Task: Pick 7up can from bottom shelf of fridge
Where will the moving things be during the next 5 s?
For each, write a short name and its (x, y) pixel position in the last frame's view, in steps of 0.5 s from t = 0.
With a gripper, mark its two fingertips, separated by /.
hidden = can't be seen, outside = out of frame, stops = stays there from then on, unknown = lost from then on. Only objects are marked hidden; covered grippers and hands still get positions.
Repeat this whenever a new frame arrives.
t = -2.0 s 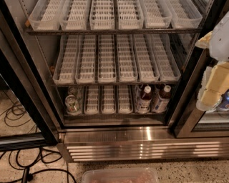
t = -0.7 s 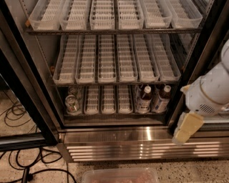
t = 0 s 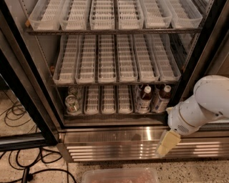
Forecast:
robot gripper: (166, 109)/(158, 155) (160, 111)/(152, 155) (144, 112)/(133, 156) (125, 108)/(116, 155) (109, 107)/(102, 157) (105, 111)/(98, 162) (102, 115)/(94, 167) (98, 122)/(88, 170) (96, 114)/(82, 158) (94, 108)/(78, 149) (94, 108)/(76, 148)

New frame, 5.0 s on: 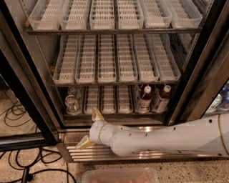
robot gripper: (94, 108)/(76, 148) (96, 105)/(70, 140) (98, 104)/(67, 133) (98, 105)/(64, 129) (97, 105)/(61, 125) (93, 104)/(60, 124) (84, 102)/(58, 120) (82, 100)/(57, 117) (81, 100)/(59, 113) (81, 100)/(61, 110) (81, 99)/(62, 109)

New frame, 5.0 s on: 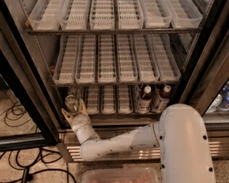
7up can: (73, 104) (73, 104) (73, 104) (73, 104) (73, 104) (72, 102) (71, 99) (75, 97) (84, 96) (93, 96) (97, 97)
7up can: (75, 94) (75, 94) (75, 94) (75, 94) (74, 95) (73, 95) (74, 95) (73, 98) (73, 102) (72, 104) (72, 104)
robot gripper: (81, 99)/(62, 109) (81, 97)/(63, 106) (82, 97)/(63, 105) (80, 98)/(64, 105) (79, 98)/(64, 105) (78, 96)/(63, 103) (77, 93)/(61, 101) (83, 88)/(66, 97) (91, 86)/(75, 96) (99, 87)/(84, 97) (104, 88)/(89, 99)

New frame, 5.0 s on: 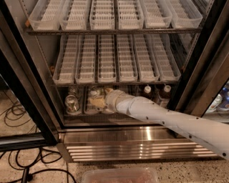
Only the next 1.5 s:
7up can: (97, 97) (97, 102) (98, 109) (99, 114)
robot gripper: (104, 88)/(89, 99) (102, 92)/(89, 105) (101, 98)/(90, 113) (101, 103)/(92, 119)

